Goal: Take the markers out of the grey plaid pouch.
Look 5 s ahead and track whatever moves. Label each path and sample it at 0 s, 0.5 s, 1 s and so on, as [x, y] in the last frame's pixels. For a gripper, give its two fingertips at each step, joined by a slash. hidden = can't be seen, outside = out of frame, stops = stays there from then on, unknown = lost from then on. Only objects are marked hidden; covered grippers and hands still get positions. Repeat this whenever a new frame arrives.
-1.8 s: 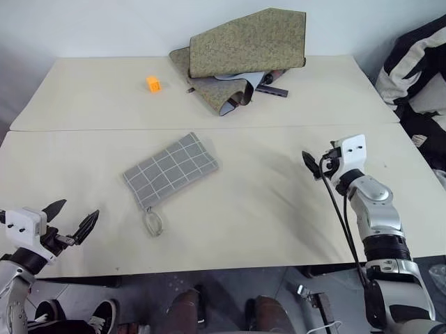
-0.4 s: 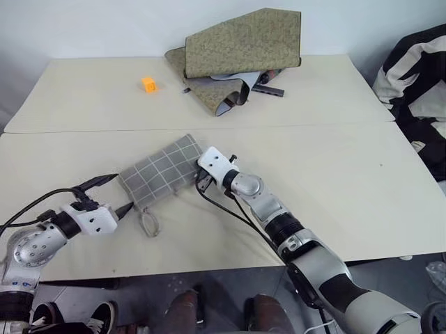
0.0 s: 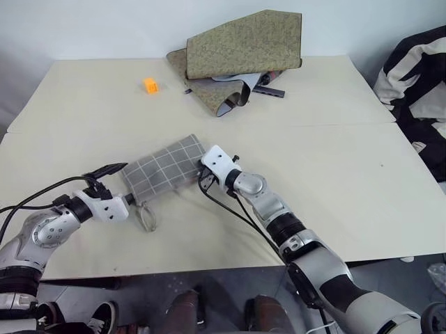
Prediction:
grey plaid pouch: [167, 170] [168, 167] [181, 165] [205, 165] [216, 167] [214, 173] [208, 178] [209, 178] [219, 178] [229, 178] [239, 179]
left gripper: [128, 164]/[139, 196] [136, 173]/[140, 188] [153, 178]/[151, 182] [177, 178]/[175, 182] [190, 181]/[188, 185] [186, 187]/[184, 191] [173, 191]/[172, 195] [172, 188]/[170, 192] [181, 186]/[180, 191] [193, 187]/[192, 192] [204, 188]/[205, 194]
right gripper: [196, 168]/[201, 160] [196, 166]/[200, 160] [193, 186]/[200, 174] [186, 216]/[200, 197] [189, 212]/[201, 201] [220, 198]/[223, 195] [253, 185]/[256, 180] [259, 179]/[263, 172] [233, 172]/[234, 168] [230, 179]/[231, 174] [226, 185]/[228, 180]

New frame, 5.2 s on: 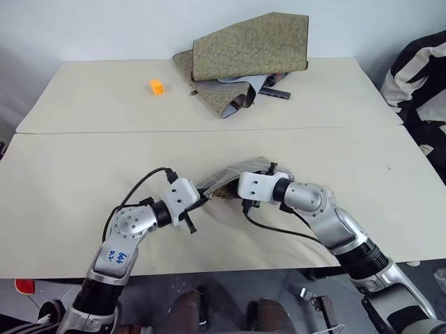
grey plaid pouch: [242, 179] [242, 182] [244, 184] [244, 182] [246, 181] [248, 183] [250, 183] [249, 181] [250, 180] [254, 181] [254, 178]
left gripper: [208, 188]/[210, 194] [208, 186]/[210, 193] [210, 186]/[211, 193] [212, 184]/[214, 191] [212, 179]/[214, 185] [215, 179]/[216, 185] [218, 179]/[219, 184] [218, 178]/[220, 184] [219, 179]/[221, 185] [221, 182]/[222, 187] [223, 178]/[225, 182]
right gripper: [225, 187]/[226, 182] [226, 186]/[228, 179] [225, 186]/[228, 178] [224, 186]/[227, 178] [225, 183]/[228, 177] [229, 186]/[231, 179] [231, 185]/[235, 177] [233, 184]/[238, 174] [233, 183]/[239, 174] [233, 182]/[237, 176] [237, 182]/[244, 170]

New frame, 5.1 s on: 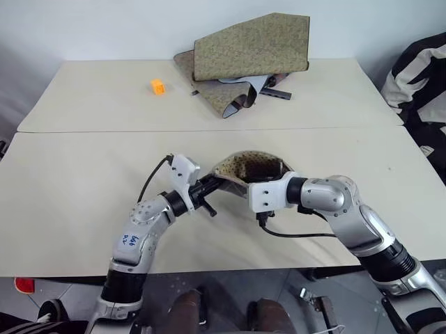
grey plaid pouch: [254, 177] [251, 179] [250, 181] [249, 184] [247, 183] [246, 182] [247, 180] [250, 177] [254, 175] [252, 174] [249, 173]
black marker with red cap: hidden hidden [252, 174] [278, 149] [324, 165] [319, 175] [316, 175] [316, 175] [316, 175] [315, 175] [312, 175]
left gripper: [223, 177]/[225, 181] [216, 181]/[218, 186] [210, 185]/[212, 191] [206, 183]/[209, 189] [204, 183]/[206, 189] [203, 183]/[206, 189] [207, 181]/[209, 186] [213, 180]/[215, 185] [218, 180]/[220, 186] [219, 183]/[221, 189] [218, 184]/[220, 189]
right gripper: [238, 182]/[245, 169] [237, 183]/[241, 174] [242, 179]/[243, 172] [274, 156]/[278, 146] [316, 166]/[324, 162] [300, 146]/[317, 136] [258, 162]/[268, 153] [233, 182]/[236, 176] [230, 179]/[235, 170] [227, 180]/[234, 167] [226, 179]/[232, 167]

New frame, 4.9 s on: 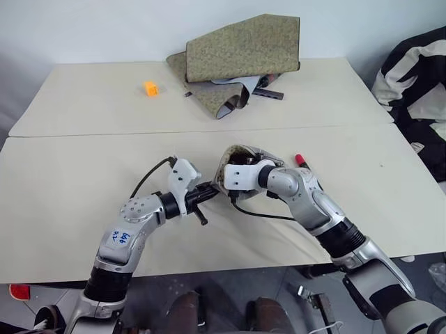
grey plaid pouch: [248, 173] [252, 174] [253, 175] [253, 178] [252, 181] [252, 180] [251, 180] [249, 171] [243, 173] [233, 174] [224, 170]
green highlighter: hidden hidden hidden hidden hidden hidden hidden [254, 175] [249, 136] [317, 153] [342, 164]
left gripper: [217, 184]/[220, 189] [218, 184]/[220, 189] [218, 185]/[220, 190] [222, 190]/[223, 194] [225, 195]/[226, 198] [224, 194]/[226, 198] [223, 193]/[224, 198] [219, 183]/[220, 186] [209, 184]/[210, 187] [200, 187]/[201, 190] [194, 186]/[195, 188]
right gripper: [224, 179]/[231, 166] [230, 178]/[234, 170] [241, 178]/[244, 171] [239, 182]/[242, 174] [237, 185]/[240, 177] [235, 187]/[238, 178] [235, 187]/[238, 180] [249, 179]/[252, 172] [242, 141]/[250, 126] [310, 156]/[317, 147] [321, 154]/[332, 144]

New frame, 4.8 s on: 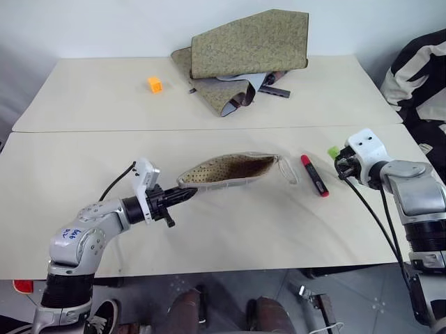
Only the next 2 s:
grey plaid pouch: [228, 172] [219, 167] [177, 137] [157, 154] [157, 154]
green highlighter: [344, 161] [339, 167] hidden [337, 168] [340, 168]
left gripper: [197, 187]/[197, 190] [190, 183]/[191, 186] [162, 161]/[162, 164] [144, 182]/[143, 185] [111, 177]/[138, 201]
right gripper: [336, 164]/[344, 157] [298, 140]/[315, 125] [259, 157]/[275, 139] [242, 175]/[255, 156] [302, 149]/[328, 133]

